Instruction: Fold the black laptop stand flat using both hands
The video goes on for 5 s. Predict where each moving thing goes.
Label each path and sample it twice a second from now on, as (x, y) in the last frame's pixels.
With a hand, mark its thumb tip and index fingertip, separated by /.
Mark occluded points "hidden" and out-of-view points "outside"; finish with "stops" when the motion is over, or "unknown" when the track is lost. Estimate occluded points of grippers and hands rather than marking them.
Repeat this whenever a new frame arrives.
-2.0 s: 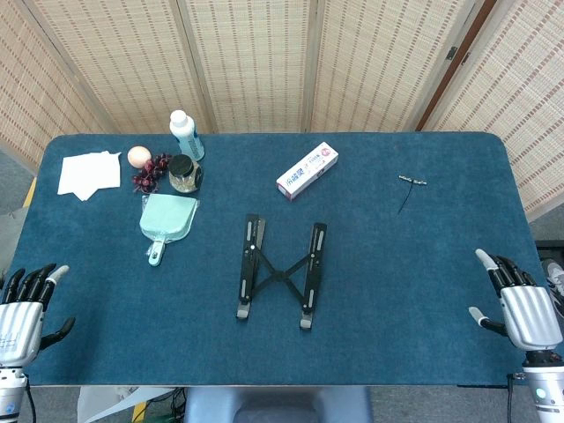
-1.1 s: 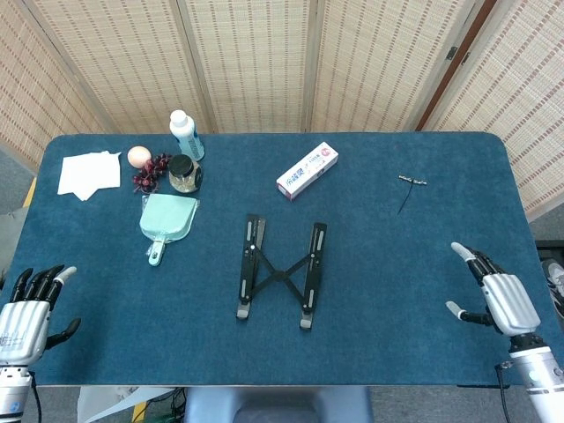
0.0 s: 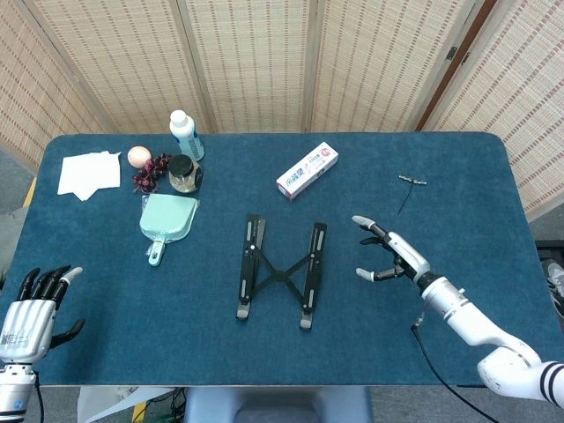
black folding laptop stand: (281, 272) (281, 272) (278, 273) (268, 283) (263, 291) (262, 296) stops
left robot hand: (84, 320)/(81, 269) (86, 320)/(83, 270) (86, 321)/(84, 270) (89, 321)/(87, 271) (92, 322)/(90, 272) (90, 325)/(88, 274) (93, 324)/(93, 274) (92, 327)/(90, 277) (94, 329)/(94, 277) (96, 330)/(96, 279) (97, 330)/(98, 280)
right robot hand: (357, 271)/(353, 218) (332, 265)/(325, 214) (316, 271)/(307, 219) (312, 307)/(292, 249) (310, 340)/(283, 278) (308, 367)/(274, 305) (313, 347)/(284, 286) (293, 344)/(268, 284) (290, 354)/(266, 296) (290, 356)/(268, 300) (293, 345)/(277, 291)

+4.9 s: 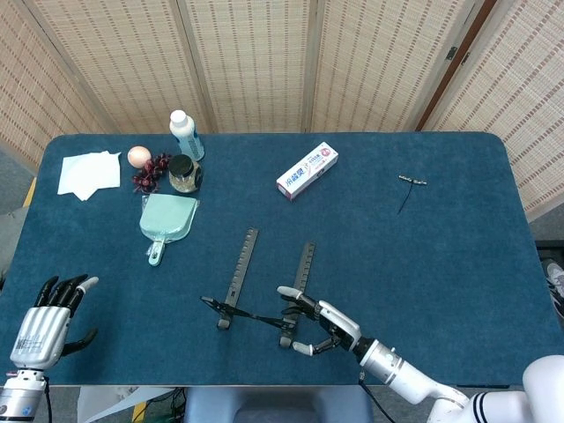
left robot hand: (97, 330)/(98, 279) (97, 331)/(98, 281) (104, 328)/(108, 278) (131, 323)/(137, 271) (162, 315)/(173, 263) (187, 313)/(206, 263) (205, 315)/(229, 268) (211, 321)/(236, 276) (199, 313)/(222, 264) (168, 293)/(182, 236) (159, 295)/(171, 234)
right robot hand: (293, 345)/(278, 289) (292, 348)/(276, 296) (297, 347)/(281, 295) (316, 337)/(301, 278) (340, 323)/(327, 257) (350, 317)/(340, 249) (355, 316)/(347, 249) (359, 314)/(351, 248) (349, 324)/(336, 260) (320, 345)/(300, 281) (279, 341)/(264, 278)

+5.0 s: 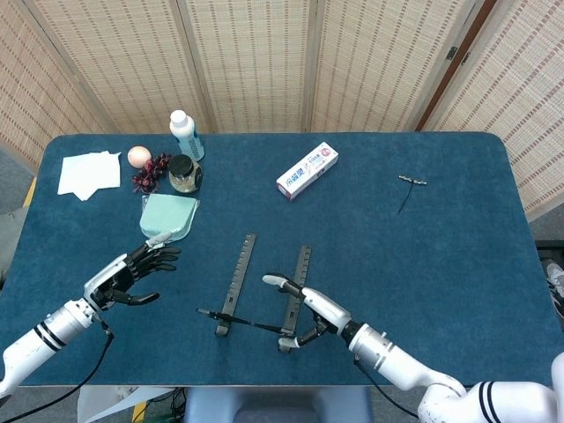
left robot hand: (159, 295)/(171, 234) (156, 293)/(167, 232) (162, 291)/(170, 229) (170, 291)/(181, 234) (186, 291)/(201, 239) (204, 296)/(221, 245) (212, 295)/(227, 245) (217, 296)/(231, 246) (220, 297)/(233, 247) (222, 299)/(235, 248) (225, 300)/(239, 249)
right robot hand: (279, 341)/(264, 278) (291, 296)/(290, 237) (325, 287)/(314, 231) (339, 284)/(320, 233) (333, 282)/(310, 233) (323, 280)/(298, 233) (321, 279)/(296, 233) (319, 278)/(295, 233) (316, 278)/(293, 232) (311, 278)/(290, 231) (306, 276)/(287, 229)

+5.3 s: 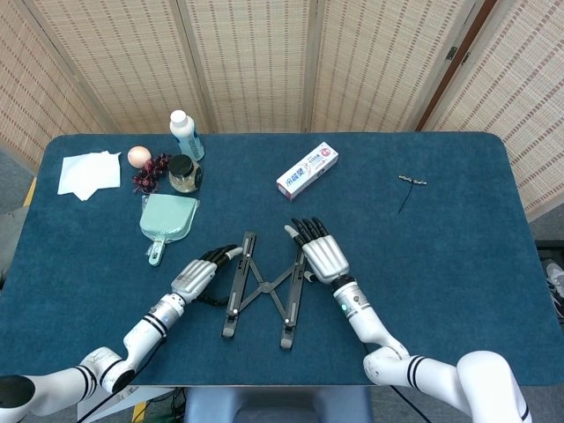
black folding laptop stand: (267, 290) (266, 291) (264, 293) (264, 294) (264, 294) (264, 294) (264, 294) (264, 294) (262, 294) (254, 292) (251, 292)
left robot hand: (228, 300)/(242, 249) (235, 304)/(250, 253) (239, 308)/(256, 256) (242, 311)/(259, 259) (218, 299)/(231, 247) (193, 291)/(198, 237) (168, 284)/(167, 228) (165, 283)/(162, 227) (163, 283)/(159, 226) stops
right robot hand: (305, 274)/(285, 226) (298, 272)/(279, 225) (288, 271)/(270, 224) (284, 271)/(266, 224) (291, 273)/(263, 229) (294, 287)/(254, 256) (295, 304)/(243, 289) (289, 307)/(238, 294) (284, 306)/(233, 293) (271, 300)/(231, 287) (264, 296)/(233, 284)

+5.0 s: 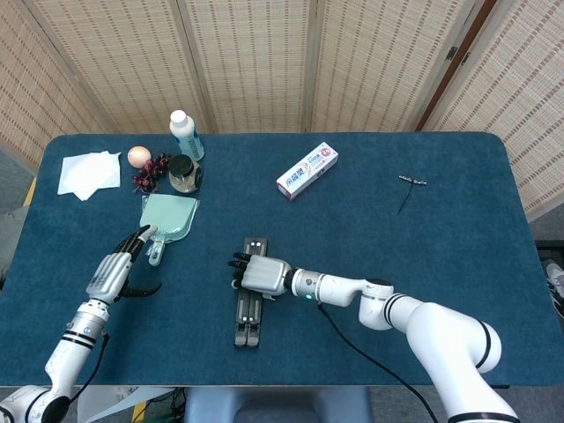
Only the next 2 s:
left robot hand: (161, 284)/(157, 227) (162, 283)/(157, 226) (160, 281)/(157, 224) (138, 281)/(134, 223) (110, 290)/(107, 233)
right robot hand: (264, 296)/(233, 284) (264, 294)/(232, 282) (286, 277)/(251, 253) (379, 250)/(361, 207) (454, 269)/(454, 219)

